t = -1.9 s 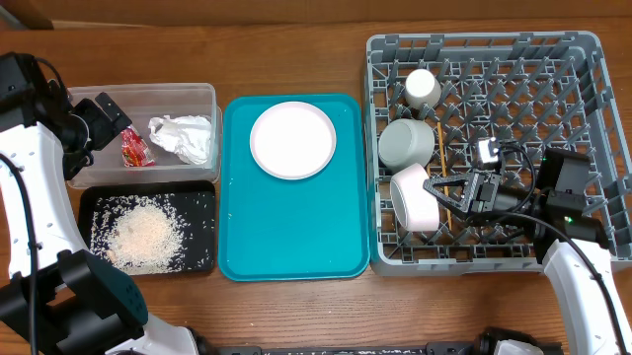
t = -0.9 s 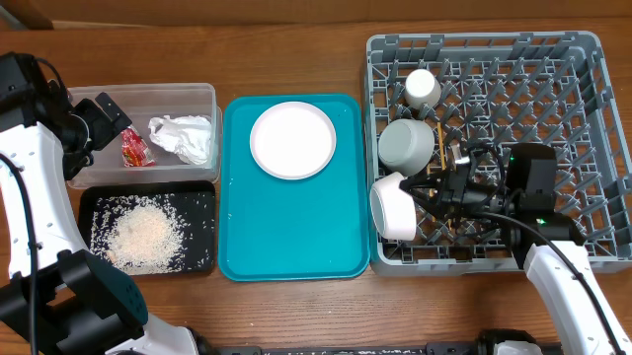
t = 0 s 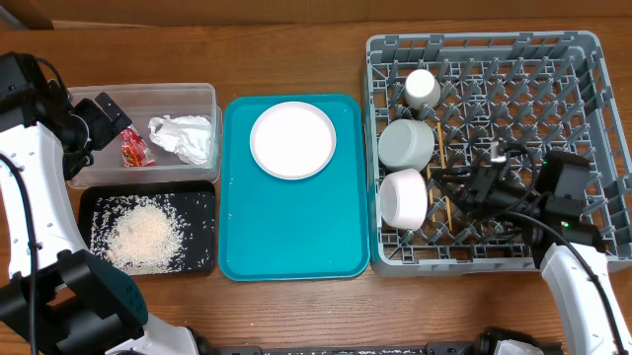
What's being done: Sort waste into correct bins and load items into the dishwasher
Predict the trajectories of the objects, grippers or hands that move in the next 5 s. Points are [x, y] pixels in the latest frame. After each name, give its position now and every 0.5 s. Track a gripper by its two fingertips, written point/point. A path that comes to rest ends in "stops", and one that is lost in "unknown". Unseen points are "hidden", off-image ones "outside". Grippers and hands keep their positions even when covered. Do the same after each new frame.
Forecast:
pink plate: [292, 140] [292, 140] [292, 140] [292, 140] [292, 140] [292, 140] [292, 140] [289, 151] [284, 171] [282, 177] [282, 177]
robot's right gripper: [433, 175]/[435, 179] [450, 173]/[454, 179] [428, 171]/[428, 171] [397, 202]/[397, 202] [424, 187]/[424, 187] [373, 135]/[382, 134] [282, 130]/[292, 127] [286, 170]/[290, 168] [276, 211]/[280, 210] [272, 168]/[282, 163] [309, 151]/[323, 144]

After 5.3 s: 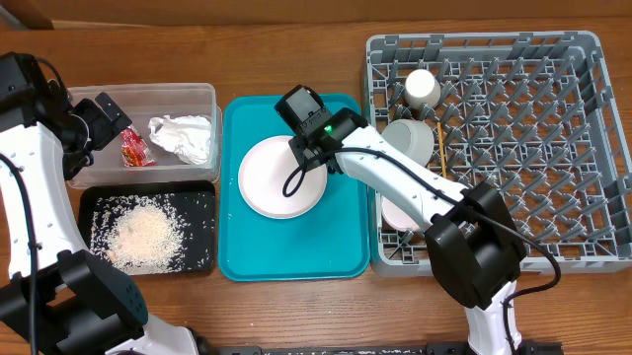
pink plate: [282, 177] [282, 177] [282, 177] [297, 163] [372, 95] [446, 28] [518, 76] [512, 100] [501, 102] [488, 103] [480, 112]
robot's right gripper: [311, 149]/[325, 142] [313, 156]/[326, 150] [317, 167]/[329, 161] [321, 167]/[323, 166] [319, 118]/[319, 118] [499, 52]/[499, 52] [554, 94]/[554, 94] [529, 113]/[529, 113] [531, 94]/[531, 94] [513, 101]/[513, 101] [481, 100]/[496, 95]

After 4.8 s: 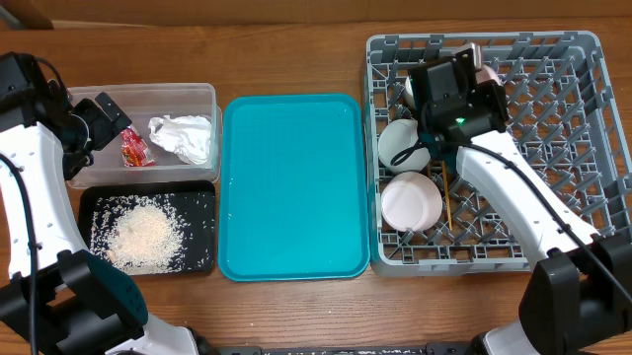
pink plate: [478, 106] [484, 119] stops
robot's right gripper: [494, 98]/[501, 96] [471, 93]/[495, 87] [356, 125]/[400, 106] [342, 133]/[385, 114] [350, 132]/[394, 111] [432, 101]/[495, 83] [487, 172]/[557, 159] [469, 194]/[526, 185] [454, 199]/[505, 191] [449, 204]/[500, 196] [449, 204]/[500, 196]

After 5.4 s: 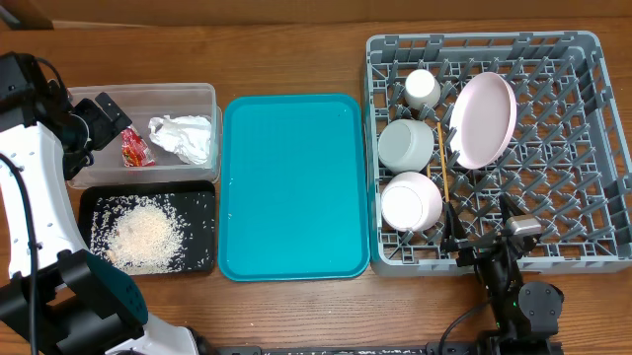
robot's left gripper: [88, 157]/[126, 122] [95, 135]/[140, 101] [159, 127]/[221, 116] [153, 214]/[215, 206] [165, 185]/[222, 186] [165, 191]/[217, 191] [169, 212]/[216, 204] [165, 210]/[219, 207] stops

